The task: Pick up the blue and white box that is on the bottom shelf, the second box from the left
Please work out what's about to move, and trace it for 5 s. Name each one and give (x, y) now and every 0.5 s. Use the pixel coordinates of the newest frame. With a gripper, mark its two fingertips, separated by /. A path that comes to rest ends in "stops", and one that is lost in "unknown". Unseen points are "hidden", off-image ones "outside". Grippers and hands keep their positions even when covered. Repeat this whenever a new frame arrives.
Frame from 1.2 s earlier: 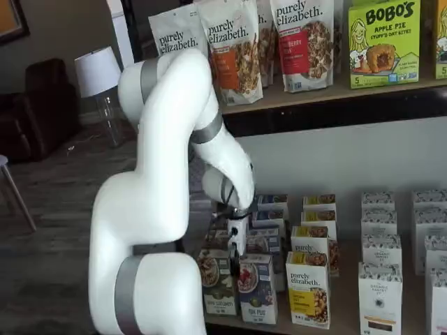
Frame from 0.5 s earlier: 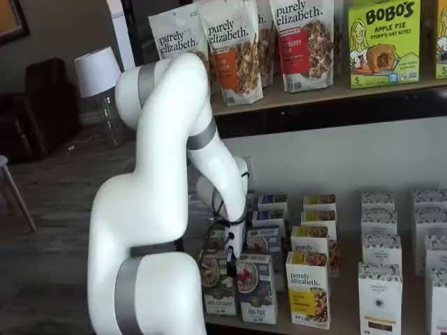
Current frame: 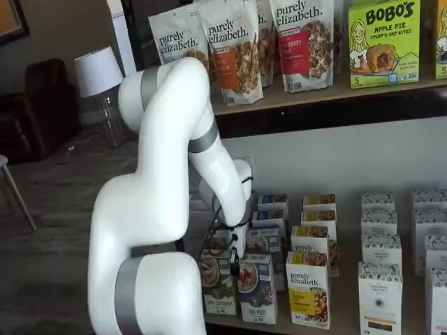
blue and white box: (257, 289) (257, 289) (257, 289) (257, 289) (257, 290) (257, 290) (256, 291) (254, 292) (252, 293) (249, 295) (241, 299)
gripper: (235, 273)/(241, 249) (241, 271)/(246, 247) (247, 270)/(252, 247) (250, 274)/(254, 252) (250, 277)/(255, 256) (250, 279)/(254, 259) (250, 278)/(253, 262) (250, 276)/(253, 266) (248, 276)/(250, 266) (243, 278)/(246, 268) (235, 281)/(238, 270)

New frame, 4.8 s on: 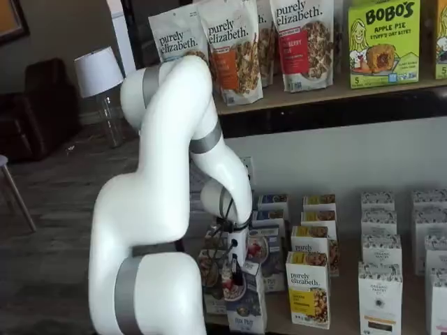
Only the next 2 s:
blue and white box: (244, 298) (236, 301) (230, 298) (223, 281) (217, 264)
gripper: (239, 280)/(241, 269) (229, 282)/(233, 272) (223, 279)/(226, 267) (214, 264)/(218, 253) (206, 244)/(211, 233)

